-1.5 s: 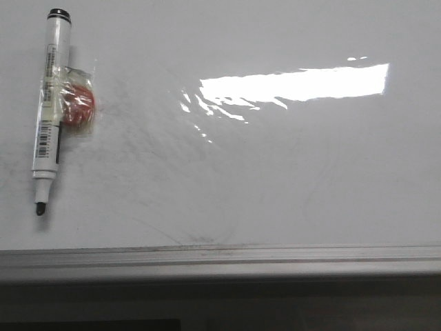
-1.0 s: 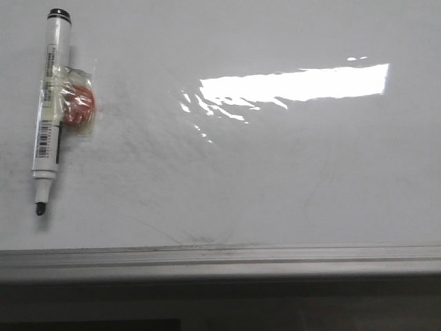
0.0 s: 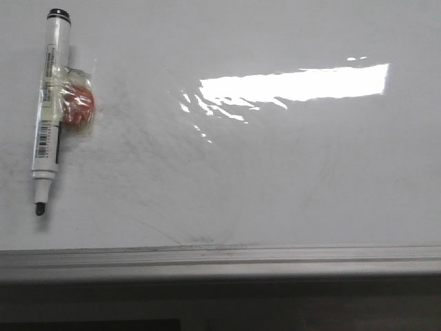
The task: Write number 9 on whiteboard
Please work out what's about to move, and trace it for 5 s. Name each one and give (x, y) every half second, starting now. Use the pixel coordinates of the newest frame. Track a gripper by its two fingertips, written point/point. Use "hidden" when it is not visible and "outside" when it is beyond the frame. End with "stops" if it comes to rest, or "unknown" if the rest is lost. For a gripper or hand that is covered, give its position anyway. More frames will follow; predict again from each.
white marker with taped red magnet: (51, 109) (51, 109) (51, 109) (51, 109) (51, 109) (51, 109) (52, 109) (60, 111) (80, 111) (107, 107) (118, 104)
left gripper: outside outside outside outside outside (1, 100)/(0, 90) (47, 122)/(30, 113) (78, 146)/(60, 135) (78, 159)/(64, 143) (92, 165)/(77, 137) (97, 167)/(82, 134)
right gripper: outside outside outside outside outside outside outside outside outside (179, 26)/(251, 38) (128, 40)/(198, 52)

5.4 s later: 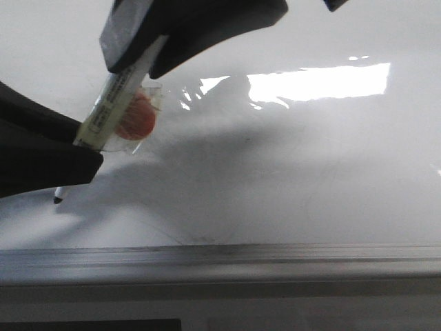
white marker with taped red magnet: (116, 101) (139, 81) (178, 39) (241, 1) (249, 80) (142, 88) (105, 90) (68, 91) (40, 100) stops
left gripper: (97, 167)/(81, 134) (53, 153)/(41, 116) outside outside outside (72, 154)/(56, 112) (67, 145)/(51, 120) (62, 135)/(45, 127) (60, 134)/(41, 138) (64, 136)/(43, 141) (36, 62)/(1, 93)
right gripper: (112, 67)/(153, 74) (136, 48)/(174, 54) outside outside (258, 28)/(289, 39) (144, 32)/(185, 46) (125, 27)/(189, 49) (106, 21)/(194, 51) (91, 17)/(198, 54) (92, 18)/(198, 54) outside

